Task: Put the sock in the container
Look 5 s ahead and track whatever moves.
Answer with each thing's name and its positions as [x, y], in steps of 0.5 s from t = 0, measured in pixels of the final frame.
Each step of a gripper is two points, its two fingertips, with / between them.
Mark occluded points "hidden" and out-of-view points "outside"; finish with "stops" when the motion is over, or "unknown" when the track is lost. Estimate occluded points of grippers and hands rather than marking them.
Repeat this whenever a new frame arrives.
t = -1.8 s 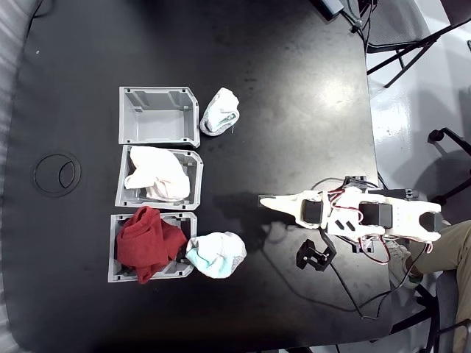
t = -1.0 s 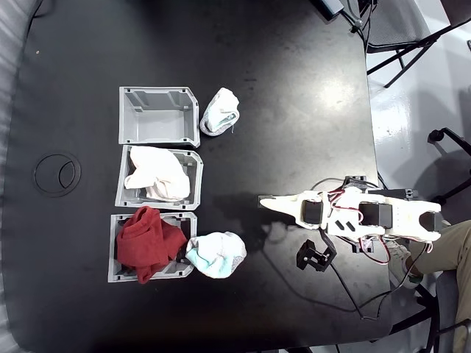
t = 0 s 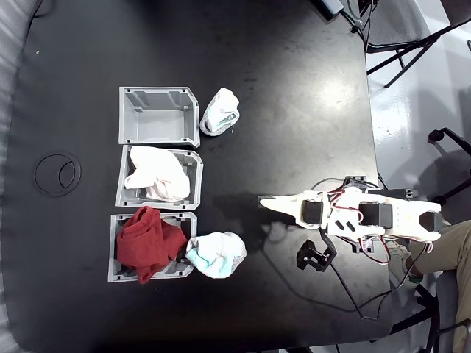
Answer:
gripper: [263, 207]/[263, 207] [263, 207]/[263, 207] [269, 219]/[269, 219] [255, 227]/[255, 227] [219, 235]/[219, 235] [214, 260]/[213, 260] [203, 266]/[203, 266] [202, 278]/[202, 277] [202, 278]/[202, 278] [202, 278]/[198, 275] [205, 274]/[189, 261]

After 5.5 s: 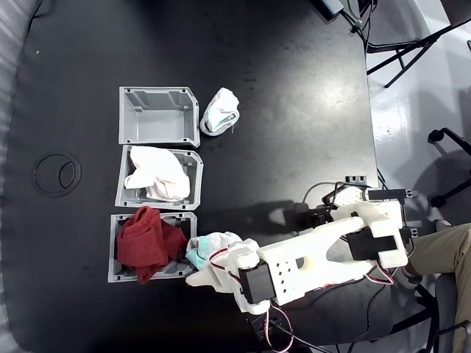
white and teal sock: [216, 254] [216, 254] [217, 253] [217, 252] [219, 250] [222, 247] [222, 228] [217, 184] [211, 141] [180, 105] [145, 87]
gripper: [208, 264]/[183, 241] [215, 255]/[191, 234] [217, 255]/[193, 236] [214, 256]/[190, 237] [214, 256]/[206, 250] [214, 256]/[212, 255] [206, 257]/[204, 255] [205, 191]/[204, 188] [201, 137]/[200, 135] [165, 102]/[165, 100] [135, 84]/[135, 81]

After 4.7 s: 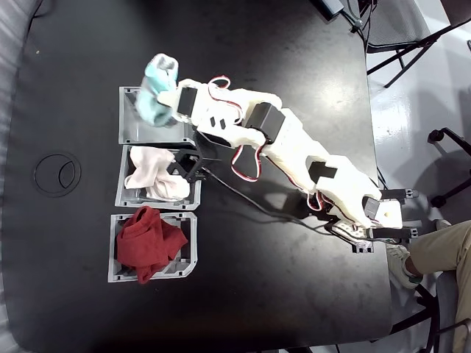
white and teal sock: [157, 90] [148, 93] [154, 104] [152, 98] [155, 115] stops
gripper: [145, 87]/[145, 84] [138, 92]/[138, 89] [143, 102]/[143, 99] [146, 97]/[147, 78] [145, 97]/[147, 70] [156, 139]/[156, 138] [163, 187]/[163, 187] [225, 199]/[225, 199] [229, 197]/[229, 197] [288, 210]/[288, 210] [301, 211]/[301, 211]

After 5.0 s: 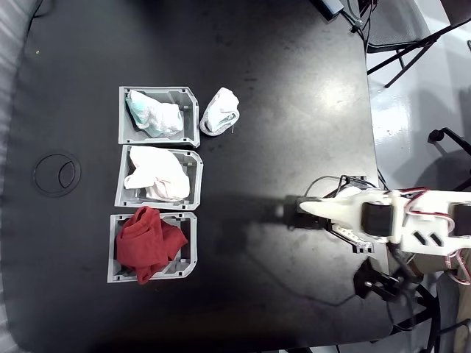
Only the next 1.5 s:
gripper: [303, 211]/[303, 211] [279, 209]/[279, 209] [267, 209]/[267, 209] [262, 208]/[262, 208]

